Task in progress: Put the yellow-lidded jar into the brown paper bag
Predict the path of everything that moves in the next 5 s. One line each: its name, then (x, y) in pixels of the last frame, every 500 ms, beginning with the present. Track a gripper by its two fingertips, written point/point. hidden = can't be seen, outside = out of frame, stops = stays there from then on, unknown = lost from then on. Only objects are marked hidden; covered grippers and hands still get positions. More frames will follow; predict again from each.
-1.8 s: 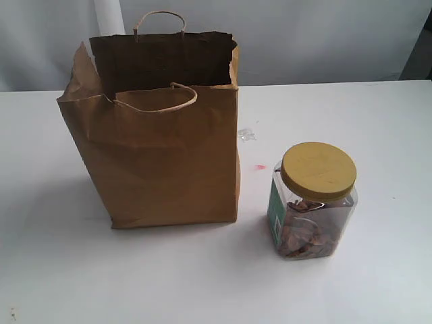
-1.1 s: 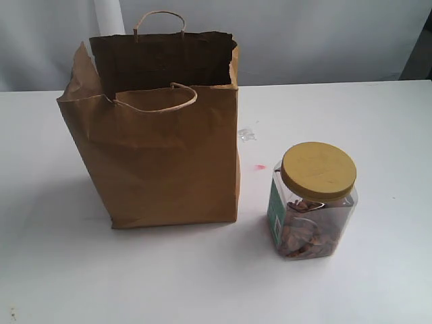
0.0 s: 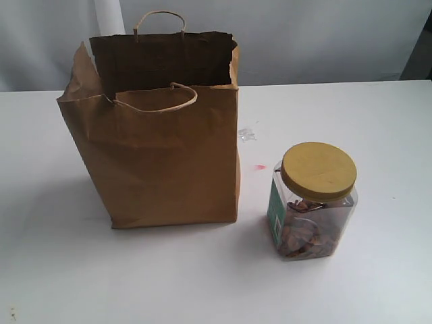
robot's right gripper: outside (396, 126)/(396, 126) (346, 137)/(346, 137) (319, 135)/(359, 123) (294, 139)/(363, 123) (293, 149)/(363, 124) (271, 158)/(343, 138) (278, 158)/(347, 136) (275, 168)/(343, 147) (279, 173)/(346, 151) (286, 190)/(357, 172)

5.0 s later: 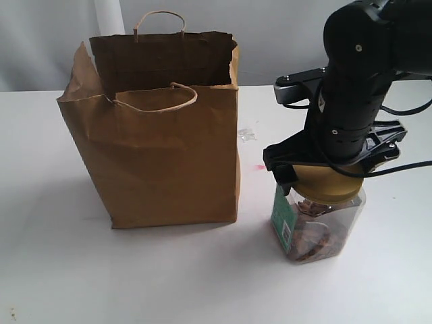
yellow-lidded clear jar: (319, 205) (322, 205) (305, 127) (288, 49) (228, 3) (135, 10) (167, 47) (188, 67) hidden hidden hidden
robot's right gripper: (286, 190)/(357, 172) (290, 189)/(357, 171) (315, 92)/(400, 76) outside outside outside (133, 8)/outside (149, 54)/(218, 46) (144, 77)/(210, 65) (146, 125)/(205, 111) (146, 135)/(204, 120)

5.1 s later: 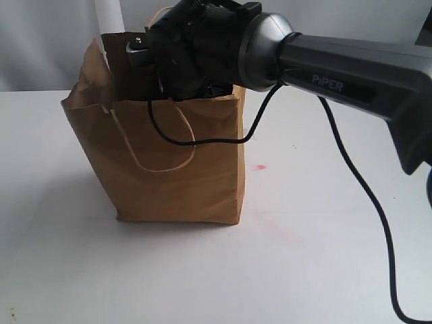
robot's right gripper: (146, 135)/(204, 120) (147, 135)/(204, 119) (147, 136)/(205, 120) (145, 135)/(205, 118) (139, 111)/(204, 96) (150, 30)/(174, 28) outside (357, 59)/(357, 59) (310, 182)/(310, 182) (327, 177)/(327, 177) outside

